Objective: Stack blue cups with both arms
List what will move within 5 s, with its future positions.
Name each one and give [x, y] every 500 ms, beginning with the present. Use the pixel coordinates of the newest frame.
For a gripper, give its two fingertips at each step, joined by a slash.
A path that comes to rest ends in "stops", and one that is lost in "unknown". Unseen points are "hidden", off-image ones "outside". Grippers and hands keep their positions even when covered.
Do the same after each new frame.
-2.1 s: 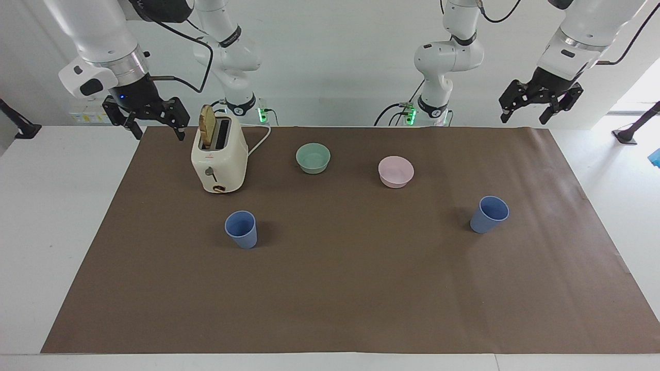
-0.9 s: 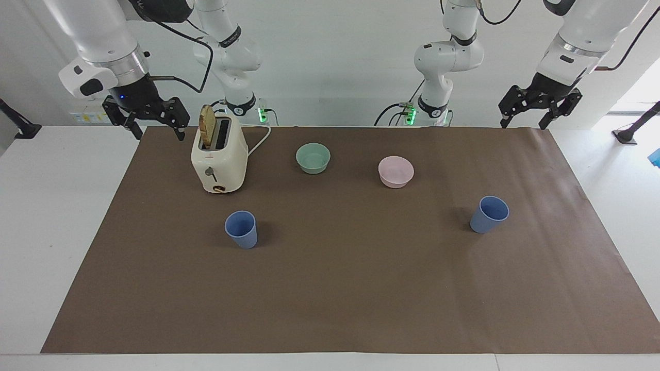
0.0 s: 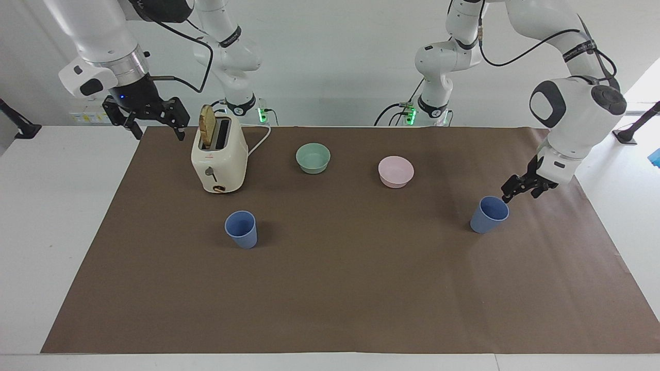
blue cup: [490, 214] [490, 214] [493, 215] [478, 211] [418, 210] [368, 213] stops
robot's left gripper: [508, 201]/[535, 196] [497, 212]/[520, 207] [508, 213]/[509, 213] [505, 207]/[506, 206] [419, 207]/[421, 207] [379, 210]/[381, 209] [378, 214]/[379, 213] [371, 214]/[392, 208] [422, 196]/[451, 191] [455, 171]/[488, 172] [483, 150]/[518, 152]
robot's right gripper: [141, 137]/[180, 138] [141, 137]/[180, 138] [141, 137]/[180, 138] [141, 137]/[180, 138] [141, 137]/[180, 138] [141, 137]/[180, 138] [141, 137]/[180, 138] [141, 137]/[181, 138] [149, 160]/[188, 160] [188, 202]/[222, 200] [200, 217]/[232, 214]

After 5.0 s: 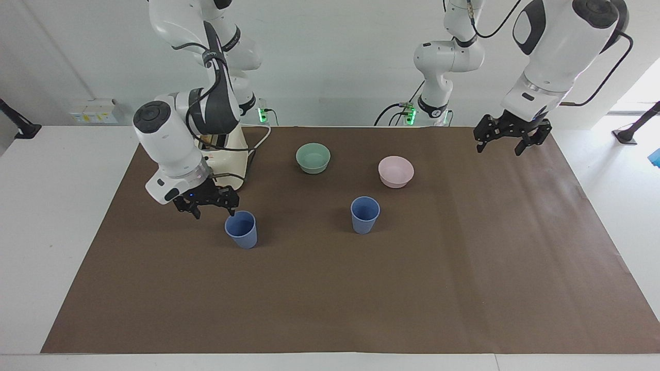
blue cup: [241, 229] [241, 229] [241, 229] [239, 230] [273, 212] [324, 195] [355, 189] [363, 191] [364, 196] [366, 200] [366, 202]
robot's left gripper: [482, 150]/[518, 152] [495, 134]/[531, 136] [508, 122]/[546, 123] [508, 120]/[545, 121] [507, 116]/[545, 118] stops
robot's right gripper: [200, 217]/[232, 214] [206, 224]/[237, 221] [216, 230]/[233, 228] [224, 231]/[226, 231] [252, 212]/[254, 212] [310, 193]/[311, 193] [341, 181]/[343, 181] [352, 189]/[354, 189] [351, 192]/[352, 192] [350, 196]/[351, 196] [353, 200]/[354, 200]

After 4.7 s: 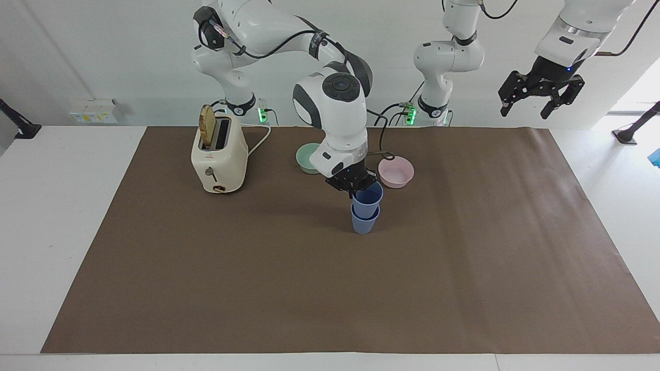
robot's right gripper: [351, 197]/[353, 197] [353, 201]/[354, 201] [350, 202]/[353, 202] [340, 202]/[361, 202] [338, 202]/[361, 202] [292, 202]/[325, 203] [223, 187]/[260, 186] [170, 163]/[209, 163] [142, 137]/[183, 138] [128, 135]/[169, 135] [129, 134]/[169, 136]

